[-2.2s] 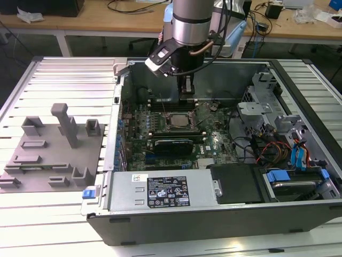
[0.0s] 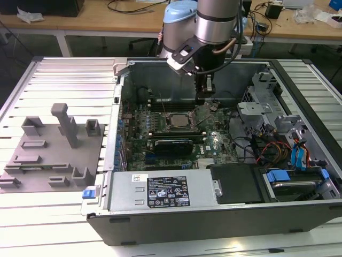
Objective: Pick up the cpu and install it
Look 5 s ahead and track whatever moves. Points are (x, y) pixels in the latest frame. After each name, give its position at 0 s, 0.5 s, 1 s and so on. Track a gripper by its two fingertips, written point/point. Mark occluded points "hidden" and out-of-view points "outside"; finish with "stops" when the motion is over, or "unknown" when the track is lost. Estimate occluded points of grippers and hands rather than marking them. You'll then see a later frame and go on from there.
gripper: (199, 105)/(199, 105) (204, 105)/(204, 105) (210, 105)/(209, 105) (215, 106)/(215, 106) (216, 106)/(215, 106) (217, 109)/(217, 108) (216, 109)/(216, 109) (215, 109)/(215, 109) (214, 109)/(214, 109) stops

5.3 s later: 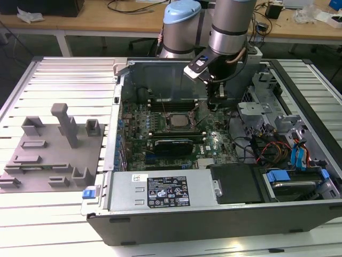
metal CPU socket retention plate: (199, 113) (196, 112) (193, 111) (189, 112) (183, 118) (180, 120) stops
gripper: (209, 109)/(209, 109) (205, 109)/(205, 108) (202, 108)/(202, 108) (198, 108)/(198, 108) (194, 108)/(194, 108) (192, 107)/(192, 107) (190, 107)/(190, 107) (188, 108)/(188, 108) (185, 110)/(185, 110) (184, 112)/(184, 112) (182, 114)/(182, 114)

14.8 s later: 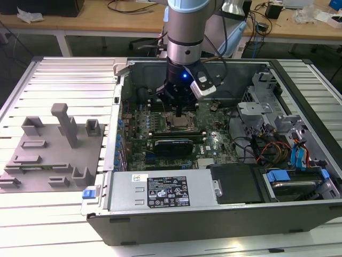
gripper: (177, 116)/(177, 116) (175, 118)/(175, 118) (173, 119)/(173, 119) (172, 121)/(172, 121) (172, 121)/(172, 121) stops

